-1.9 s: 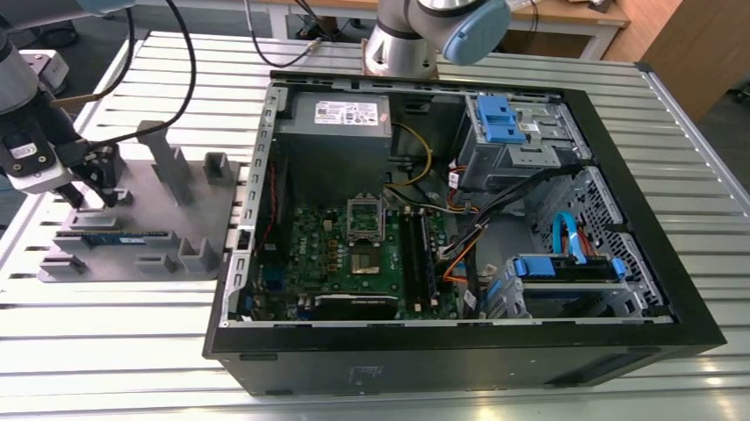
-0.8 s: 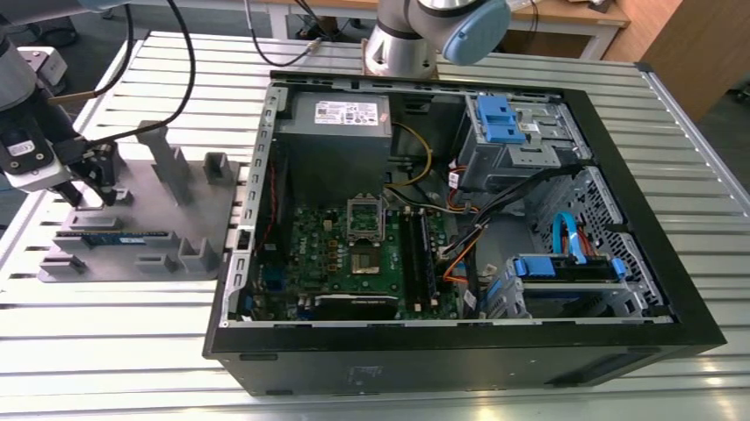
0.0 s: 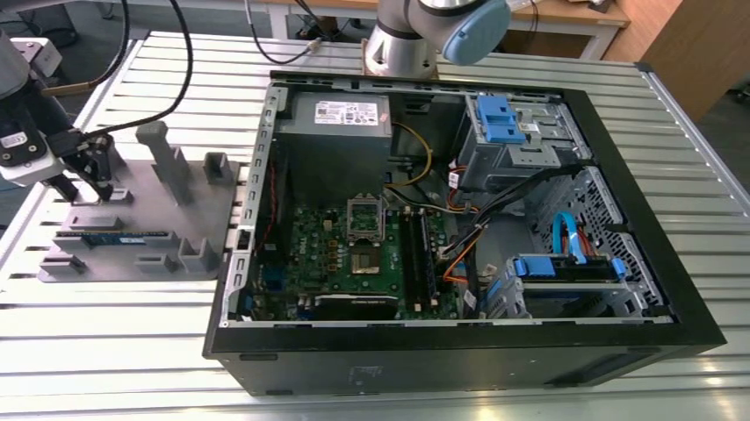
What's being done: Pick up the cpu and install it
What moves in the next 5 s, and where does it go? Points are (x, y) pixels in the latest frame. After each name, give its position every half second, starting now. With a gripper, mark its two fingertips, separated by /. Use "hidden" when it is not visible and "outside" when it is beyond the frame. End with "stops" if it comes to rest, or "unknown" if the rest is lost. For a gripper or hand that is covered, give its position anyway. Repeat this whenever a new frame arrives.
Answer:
square silver CPU: (87, 195) (84, 192) (80, 187) (76, 182) (73, 179) (71, 176) (68, 172) (64, 168) (59, 161) (53, 155) (49, 150)
gripper: (115, 205)/(86, 207) (111, 200)/(82, 202) (108, 196)/(78, 198) (103, 190)/(73, 192) (101, 187)/(70, 189) (101, 187)/(70, 189) (100, 186)/(69, 188) (95, 180)/(63, 182) (90, 174)/(58, 175) (84, 167)/(52, 168) (83, 165)/(51, 167)

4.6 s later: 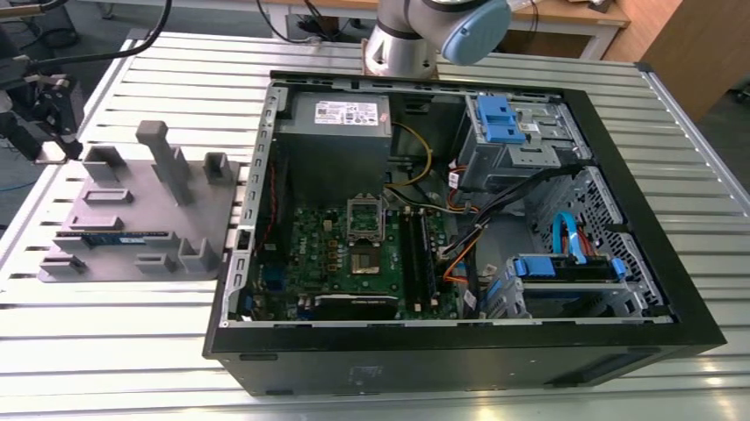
square silver CPU: (52, 153) (48, 149) (45, 145) (41, 140) (38, 135) (32, 128) (26, 121) (21, 115) (16, 110) stops
gripper: (84, 166)/(51, 167) (83, 165)/(50, 167) (82, 164)/(49, 165) (78, 158)/(45, 160) (70, 149)/(36, 150) (66, 143)/(30, 145) (60, 136)/(24, 138) (54, 129)/(17, 131) (50, 124)/(13, 126) stops

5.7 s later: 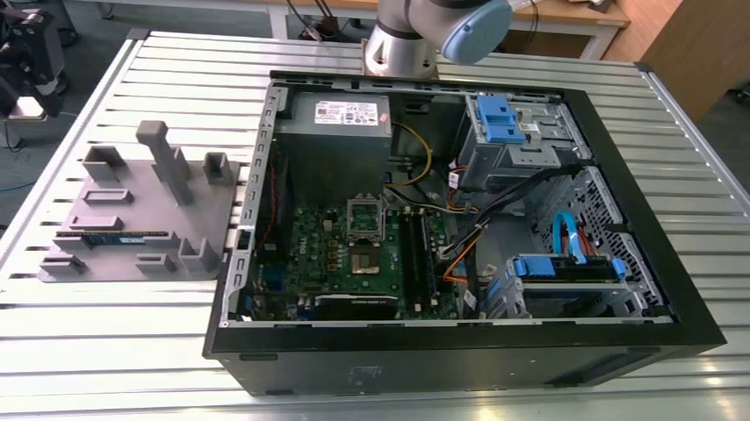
square silver CPU: (27, 108) (39, 109) (50, 109) (63, 109) (75, 110) (86, 111) (98, 111) (109, 112) (121, 112) stops
gripper: (62, 124)/(25, 125) (74, 124)/(37, 125) (86, 124)/(49, 126) (98, 124)/(61, 126) (110, 124)/(73, 126) (121, 124)/(85, 126) (133, 125)/(97, 126) (143, 125)/(107, 126) (151, 125)/(115, 126) stops

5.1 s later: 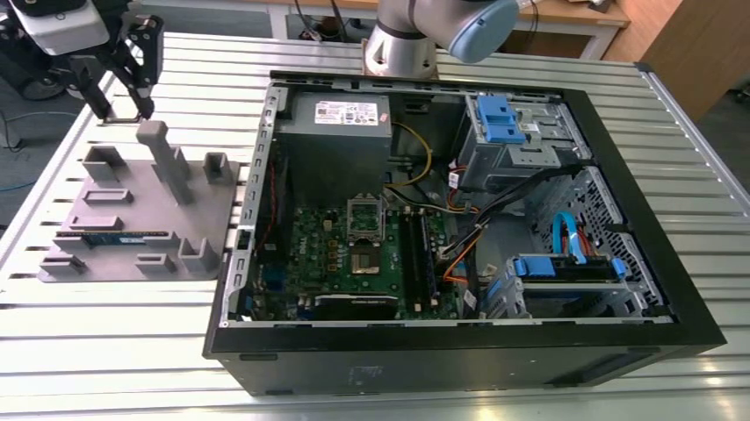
square silver CPU: (122, 111) (126, 111) (130, 110) (135, 110) (147, 111) (160, 111) (172, 112) (184, 112) (197, 112) (208, 113) (218, 113)
gripper: (151, 123)/(115, 125) (151, 122)/(115, 124) (155, 122)/(119, 124) (164, 122)/(128, 124) (176, 122)/(140, 124) (188, 123)/(152, 124) (200, 123)/(164, 125) (211, 123)/(175, 125) (223, 123)/(187, 125) (233, 124)/(198, 125) (242, 124)/(207, 125)

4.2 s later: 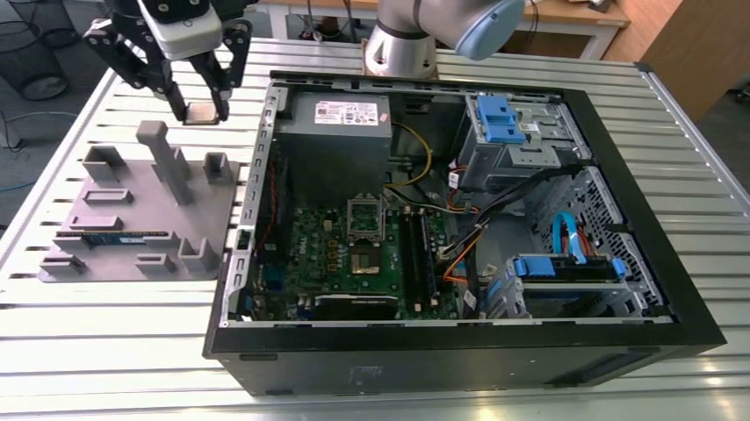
square silver CPU: (202, 112) (212, 113) (222, 113) (232, 113) (247, 114) (262, 115) (277, 116) (292, 116) (307, 117) (318, 118) (330, 118)
gripper: (227, 123)/(192, 125) (237, 124)/(202, 125) (246, 124)/(211, 125) (257, 124)/(222, 126) (271, 124)/(236, 126) (286, 124)/(252, 126) (300, 125)/(266, 126) (314, 125)/(280, 126) (326, 125)/(293, 127) (338, 125)/(305, 127) (351, 125)/(318, 127)

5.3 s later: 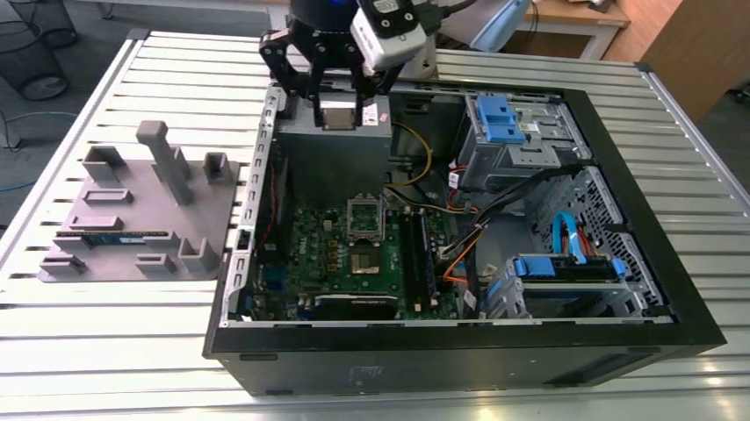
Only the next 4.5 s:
square silver CPU: (339, 118) (352, 119) (361, 119) (363, 119) (363, 120) (363, 123) (363, 127) (363, 133) (363, 138) (363, 146)
gripper: (359, 126)/(326, 127) (372, 126)/(338, 127) (381, 126)/(348, 128) (382, 126)/(348, 128) (382, 127)/(349, 128) (382, 130)/(349, 131) (382, 135)/(349, 137) (383, 141)/(349, 143) (383, 146)/(349, 148) (383, 154)/(349, 156)

